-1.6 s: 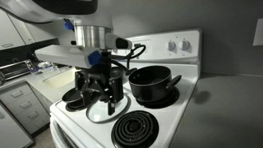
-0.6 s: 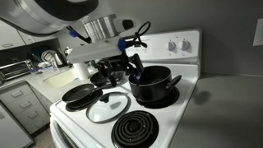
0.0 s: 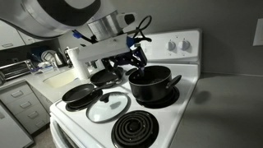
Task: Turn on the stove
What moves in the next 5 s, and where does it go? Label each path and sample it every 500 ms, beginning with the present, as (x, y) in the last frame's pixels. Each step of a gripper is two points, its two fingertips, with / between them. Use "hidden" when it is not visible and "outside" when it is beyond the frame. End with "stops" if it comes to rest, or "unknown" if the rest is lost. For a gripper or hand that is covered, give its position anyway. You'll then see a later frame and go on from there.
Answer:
gripper: (142, 75)/(122, 78) (146, 64)/(130, 68) (138, 61)/(132, 63) (138, 55)/(138, 55) (138, 47)/(137, 47) (144, 51)/(144, 51) (148, 56)/(148, 56) (148, 53)/(148, 53) (145, 51)/(145, 51) stops

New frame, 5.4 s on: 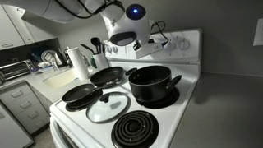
gripper: (145, 51)/(145, 51) (145, 51)/(145, 51) (145, 51)/(145, 51) (145, 51)/(145, 51) (145, 51)/(145, 51) (145, 51)/(145, 51) (145, 51)/(145, 51) (145, 51)/(145, 51) (141, 51)/(141, 51) (132, 56)/(132, 56) (126, 60)/(123, 62)

